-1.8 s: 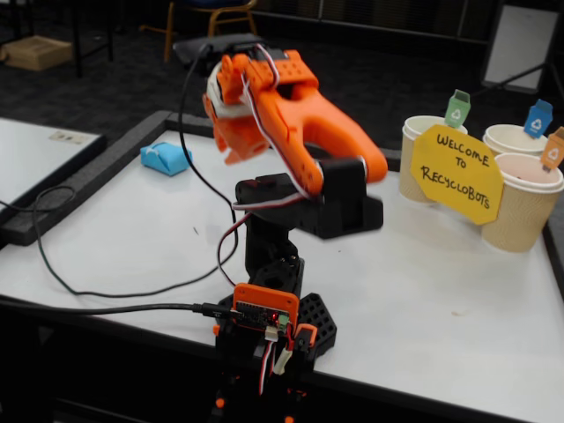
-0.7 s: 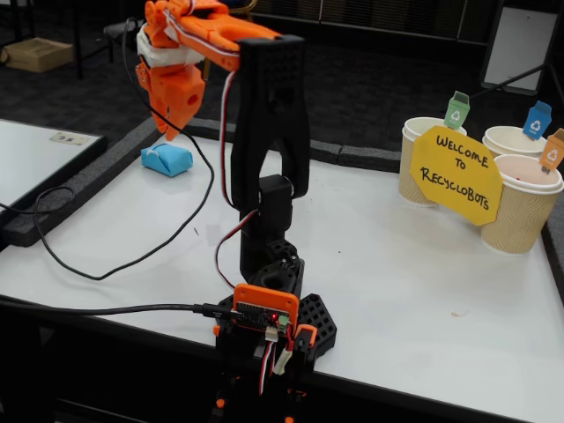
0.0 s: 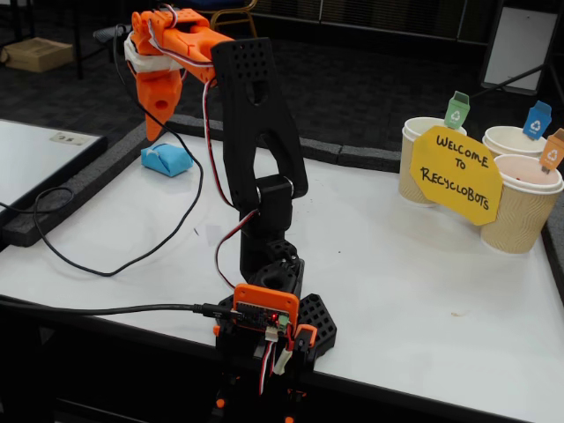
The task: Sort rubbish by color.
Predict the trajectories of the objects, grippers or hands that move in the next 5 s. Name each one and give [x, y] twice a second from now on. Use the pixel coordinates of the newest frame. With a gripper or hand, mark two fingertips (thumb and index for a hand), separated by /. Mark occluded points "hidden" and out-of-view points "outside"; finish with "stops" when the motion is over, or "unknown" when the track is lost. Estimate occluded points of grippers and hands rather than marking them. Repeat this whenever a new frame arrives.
blue folded paper wad: [167, 159] [170, 156] [173, 155] [175, 155] [175, 155] [173, 155] [168, 156] [164, 156] [163, 146] [175, 99] [188, 53]
gripper: [152, 136]/[152, 136] [152, 159]/[152, 159] [146, 159]/[155, 147] [166, 141]/[174, 128] [174, 145]/[184, 136] [169, 151]/[181, 140] [163, 170]/[175, 158] [163, 170]/[165, 168] [166, 169]/[167, 168] [170, 122]/[171, 120] [188, 66]/[189, 64]

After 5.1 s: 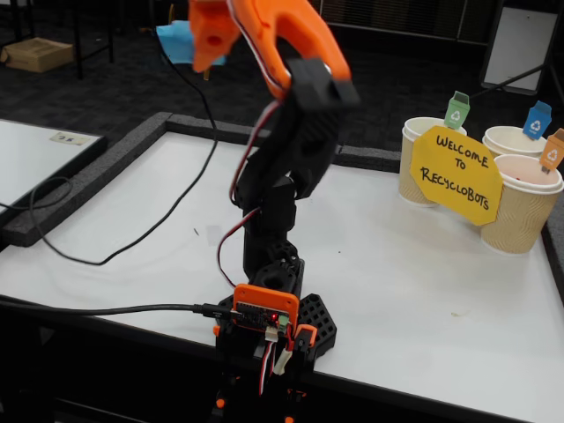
blue folded paper wad: [190, 43] [245, 52] [278, 72] [337, 88] [373, 93] [395, 96] [387, 95] [385, 85] [421, 80] [459, 72] [496, 70]
gripper: [198, 68]/[199, 66] [267, 72]/[267, 70] [292, 89]/[292, 87] [346, 107]/[347, 104] [384, 108]/[385, 106] [408, 117]/[409, 114] [396, 115]/[397, 112] [394, 101]/[395, 98] [442, 89]/[443, 87] [453, 108]/[453, 106] [514, 83]/[515, 81]

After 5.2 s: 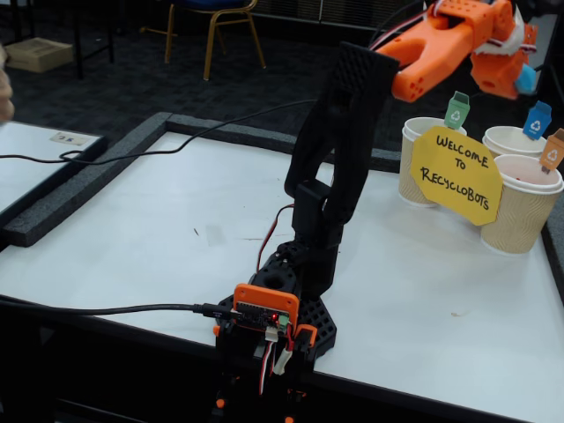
blue folded paper wad: [507, 77] [505, 112] [511, 111] [511, 113] [518, 117] hidden hidden hidden hidden hidden hidden
human hand: [1, 49]/[3, 72] [31, 19]/[37, 62] [45, 9]/[50, 53] [37, 7]/[34, 53] [20, 5]/[19, 50] [3, 23]/[4, 54] outside outside outside outside outside
gripper: [519, 93]/[521, 91] [519, 124]/[520, 122] [531, 119]/[531, 117] [526, 128]/[528, 123] [533, 129]/[536, 121] [531, 131]/[533, 126] [514, 102]/[514, 102] [460, 85]/[460, 85] [413, 110]/[413, 110] [357, 124]/[357, 124] [267, 136]/[267, 136]

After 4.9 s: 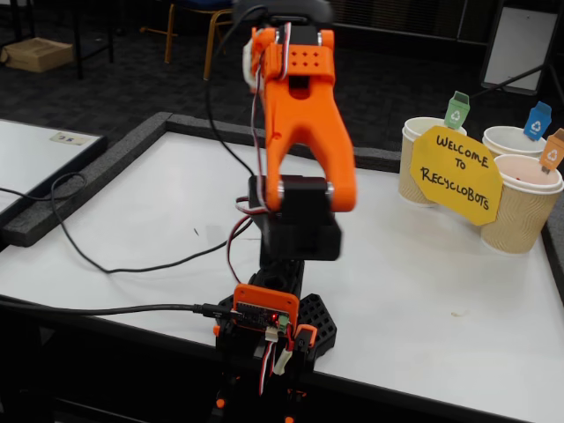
gripper: [283, 129]/[283, 129] [232, 143]/[232, 142] [227, 143]/[227, 143] [289, 143]/[289, 143] [354, 159]/[354, 159] [412, 172]/[413, 172] [420, 154]/[420, 154] [404, 146]/[404, 146] [362, 149]/[362, 149] [314, 147]/[314, 147] [318, 197]/[318, 197]

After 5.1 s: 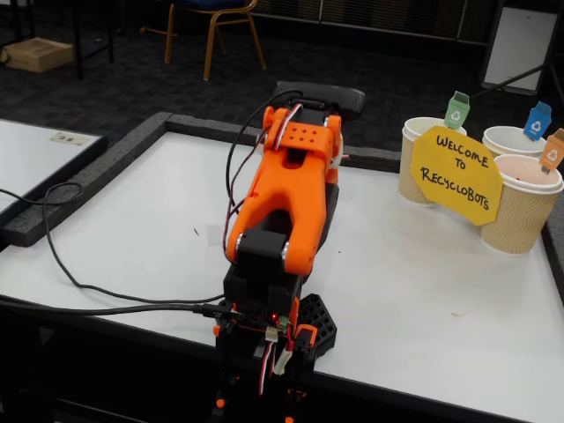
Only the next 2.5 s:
gripper: [317, 203]/[317, 203] [321, 223]/[321, 223] [328, 225]/[328, 225] stops

